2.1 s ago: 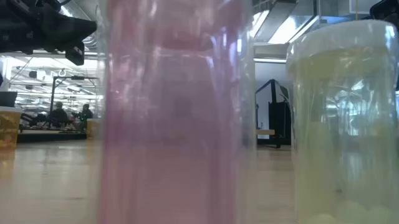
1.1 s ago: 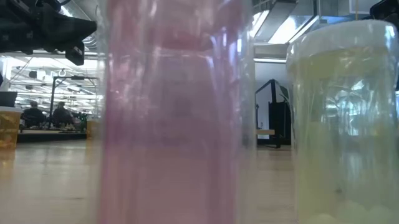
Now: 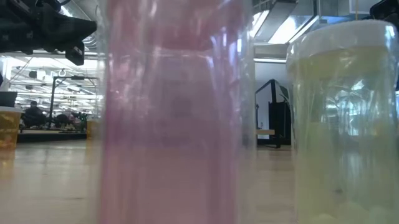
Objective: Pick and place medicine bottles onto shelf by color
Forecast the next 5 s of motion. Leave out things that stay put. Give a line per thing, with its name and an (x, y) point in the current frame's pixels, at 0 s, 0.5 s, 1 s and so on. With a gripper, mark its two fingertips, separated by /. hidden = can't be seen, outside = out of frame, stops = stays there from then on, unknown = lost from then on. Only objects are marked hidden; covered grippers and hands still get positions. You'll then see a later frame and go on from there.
left gripper: (96, 25)/(97, 29) (95, 14)/(96, 17) (94, 2)/(96, 5) (94, 12)/(95, 15) (94, 26)/(95, 30) (90, 36)/(92, 40) (85, 42)/(87, 45) (86, 47)/(89, 49) (80, 53)/(83, 53) (60, 58)/(63, 57) (45, 60)/(49, 59)
right gripper: (349, 47)/(349, 50) (347, 42)/(347, 46) (345, 37)/(345, 41) (333, 25)/(334, 29) (320, 11)/(321, 15) (314, 7)/(316, 11) (315, 10)/(317, 14) stops

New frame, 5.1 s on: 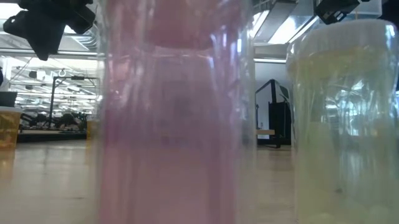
orange medicine bottle: (5, 128) (5, 128) (5, 128) (5, 128) (5, 128) (5, 128) (5, 128) (5, 128) (5, 128) (5, 127) (43, 107)
left gripper: (43, 60)/(47, 60) (37, 68)/(40, 67) (34, 75)/(41, 74) (20, 95)/(27, 93) (7, 113)/(13, 109) (8, 117)/(11, 113) (9, 120)/(9, 116) (10, 121)/(7, 117) (8, 120)/(5, 117) (10, 117)/(6, 115) (49, 97)/(42, 95)

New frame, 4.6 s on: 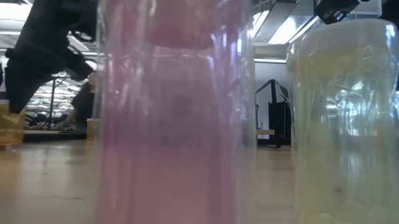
orange medicine bottle: (9, 123) (55, 101) hidden hidden hidden hidden hidden hidden hidden hidden hidden
left gripper: (16, 114)/(11, 112) (61, 90)/(54, 89) (107, 80)/(100, 80) (149, 77)/(142, 77) (169, 81)/(162, 81) (170, 84)/(163, 84) (171, 85)/(163, 85) (171, 85)/(163, 85) (171, 85)/(163, 85) (172, 84)/(164, 84) (175, 80)/(165, 80)

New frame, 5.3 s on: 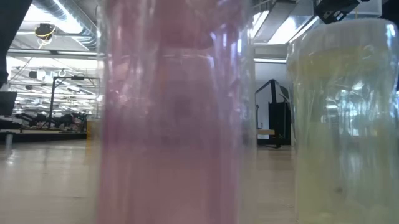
left gripper: (175, 78)/(165, 78) (171, 84)/(164, 84) (168, 92)/(163, 92) (168, 97)/(164, 97) (167, 102)/(164, 102) stops
right gripper: (314, 11)/(317, 15) (314, 10)/(316, 15) (309, 12)/(311, 17) (298, 19)/(300, 23) (291, 24)/(293, 27) (287, 28)/(289, 30) stops

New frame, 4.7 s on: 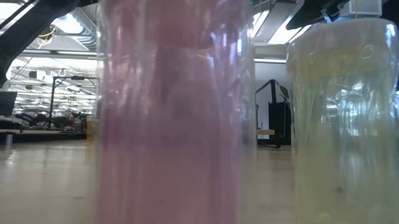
left gripper: (166, 104)/(162, 104) (166, 104)/(162, 104) (166, 104)/(162, 104) (166, 104)/(162, 104) (171, 103)/(166, 103) (179, 103)/(172, 103) (182, 105)/(176, 105) stops
right gripper: (286, 27)/(287, 30) (286, 27)/(287, 30) (286, 27)/(287, 30) (286, 27)/(287, 30) (285, 28)/(287, 30) (286, 27)/(288, 29) (274, 10)/(277, 13) (247, 4)/(250, 7) (229, 11)/(233, 14) (219, 19)/(222, 22) (212, 33)/(215, 36)

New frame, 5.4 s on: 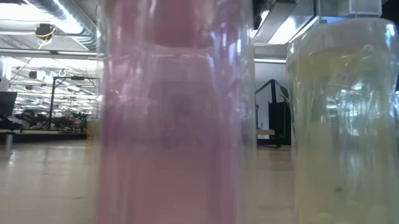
right gripper: (209, 47)/(212, 50) (204, 68)/(209, 70) (201, 83)/(207, 85) (200, 88)/(207, 90) (199, 94)/(207, 95) (199, 96)/(207, 98) (199, 95)/(206, 96) (194, 86)/(202, 88) (196, 76)/(203, 77) (199, 65)/(206, 66) (205, 51)/(213, 52)

